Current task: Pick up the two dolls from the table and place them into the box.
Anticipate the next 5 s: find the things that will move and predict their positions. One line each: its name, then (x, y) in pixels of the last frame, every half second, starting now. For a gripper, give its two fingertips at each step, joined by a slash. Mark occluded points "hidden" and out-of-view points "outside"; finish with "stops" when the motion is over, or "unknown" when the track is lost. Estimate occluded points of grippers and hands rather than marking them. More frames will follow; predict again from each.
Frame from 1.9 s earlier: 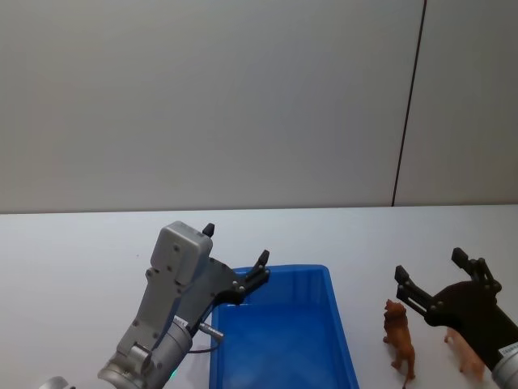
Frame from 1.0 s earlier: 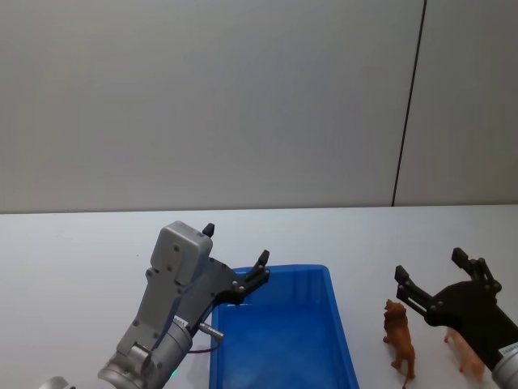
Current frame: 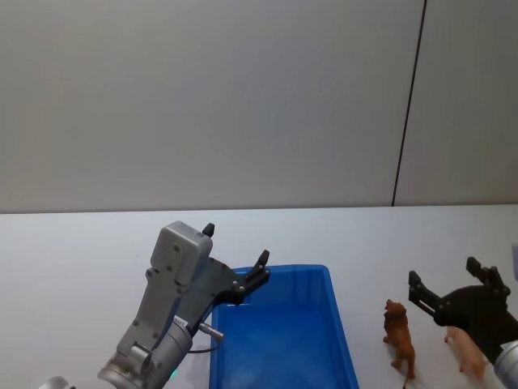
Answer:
pink toy pig: (466, 348) (466, 348) (466, 348) (466, 348) (463, 346) (456, 327) (423, 295) (366, 282) (299, 337) (286, 352) (286, 353)
robot's right gripper: (413, 278)/(467, 265) (433, 306)/(488, 296) (444, 326)/(499, 318) (442, 344)/(492, 338) (446, 351)/(474, 348) (446, 334)/(465, 331) (413, 300)/(432, 295) (351, 290)/(369, 283) (296, 301)/(323, 289) (295, 305)/(340, 287) (338, 298)/(387, 280)

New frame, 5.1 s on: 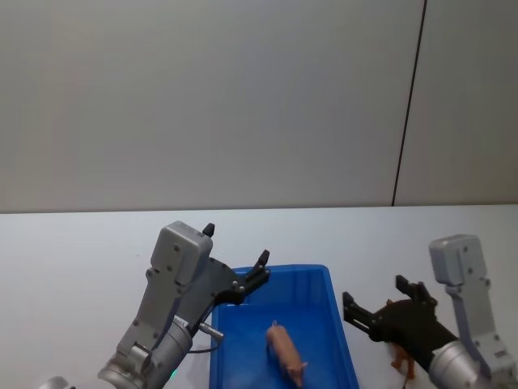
pink toy pig: (286, 353) (286, 353) (286, 353) (286, 353) (286, 353) (286, 353) (286, 353) (273, 360) (261, 371) stops
brown toy lion: (399, 337) (399, 337) (399, 337) (398, 336) (391, 326) (378, 292) (332, 295) (281, 325) (264, 328) stops
robot's left gripper: (210, 228)/(262, 254) (210, 228)/(262, 254) (210, 228)/(262, 254) (210, 228)/(262, 254) (210, 228)/(262, 254) (210, 228)/(262, 254) (210, 228)/(262, 254) (210, 228)/(262, 254) (210, 228)/(262, 254) (210, 228)/(262, 254) (191, 237)/(242, 261)
robot's right gripper: (345, 298)/(395, 281) (376, 314)/(428, 300) (381, 335)/(430, 323) (385, 348)/(412, 342) (390, 343)/(405, 340) (380, 307)/(395, 303) (335, 286)/(350, 280) (302, 287)/(335, 273) (333, 292)/(381, 277) (380, 295)/(433, 284) (398, 297)/(452, 287)

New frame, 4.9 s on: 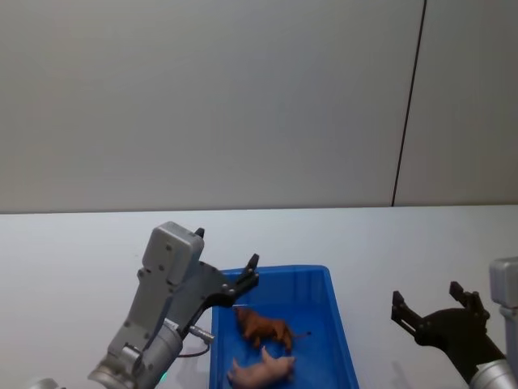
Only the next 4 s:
round blue toy: hidden (140, 370) (140, 370) (140, 370) (140, 370) (139, 364) (139, 344) (166, 304) (222, 278)
robot's left gripper: (198, 234)/(249, 258) (156, 259)/(208, 281) (130, 295)/(181, 315) (125, 327)/(174, 346) (129, 347)/(165, 362) (133, 350)/(150, 358) (137, 331)/(150, 337) (166, 294)/(175, 298) (224, 269)/(230, 273)
robot's right gripper: (397, 297)/(450, 287) (403, 297)/(457, 288) stops

